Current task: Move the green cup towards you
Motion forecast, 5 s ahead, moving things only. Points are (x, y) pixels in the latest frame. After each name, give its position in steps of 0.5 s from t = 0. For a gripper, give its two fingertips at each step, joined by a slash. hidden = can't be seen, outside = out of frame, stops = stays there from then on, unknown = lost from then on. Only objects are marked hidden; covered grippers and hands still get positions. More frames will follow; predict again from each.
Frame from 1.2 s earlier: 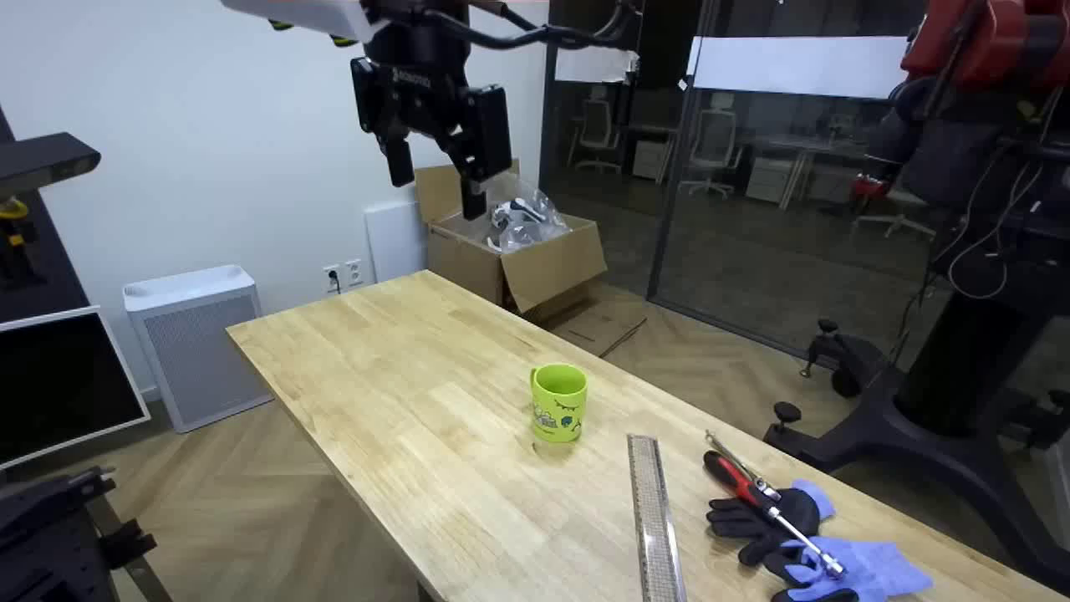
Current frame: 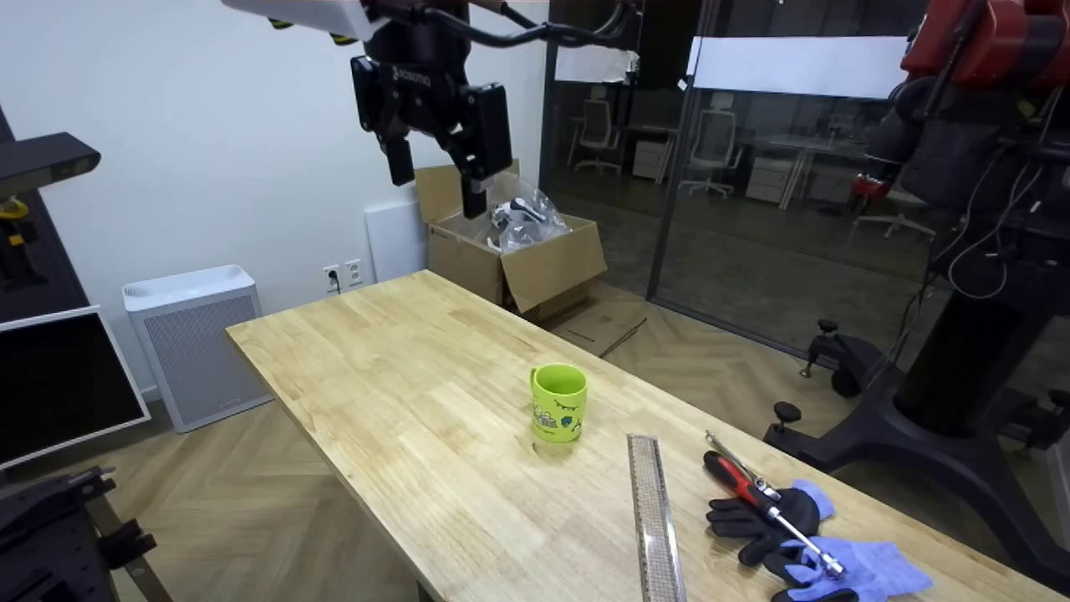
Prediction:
black robot gripper: (403, 182)/(475, 216) (451, 214)/(520, 243) (500, 246)/(564, 269) (543, 279)/(603, 299) (565, 318)/(617, 339) (553, 323)/(603, 348) (541, 328)/(588, 356) (526, 338)/(571, 368) (508, 361)/(548, 390) (514, 377)/(545, 397) (523, 389)/(534, 396)

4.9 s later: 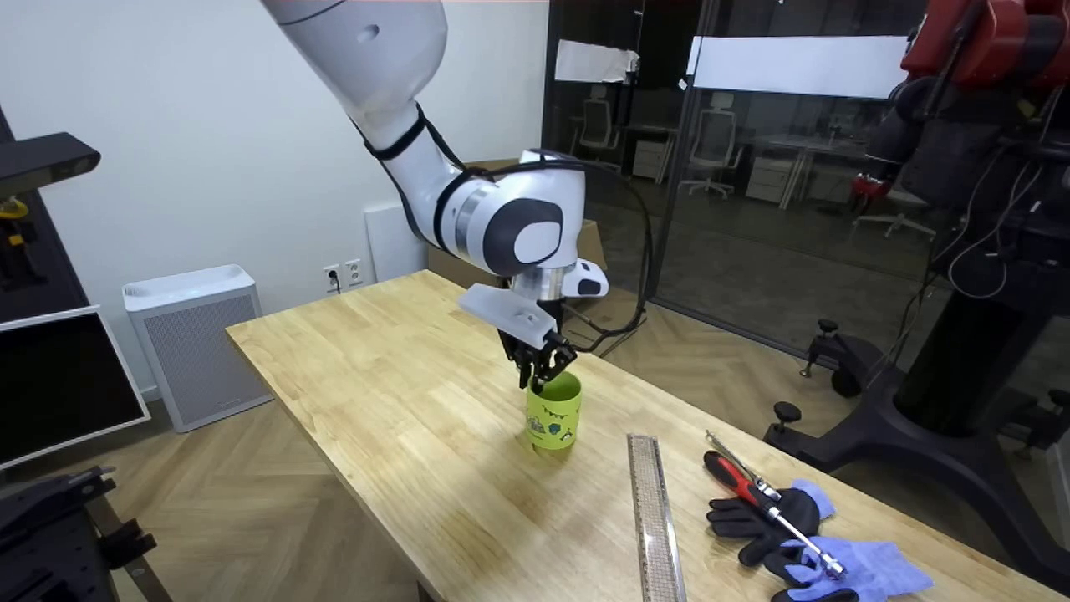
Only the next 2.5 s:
green cup: (553, 411) (537, 418) (508, 413) (488, 412) (476, 413) (464, 414)
black robot gripper: (523, 386)/(537, 395) (513, 391)/(520, 396) (484, 385)/(492, 390) (461, 382)/(473, 390) (443, 380)/(467, 397) (426, 377)/(461, 403)

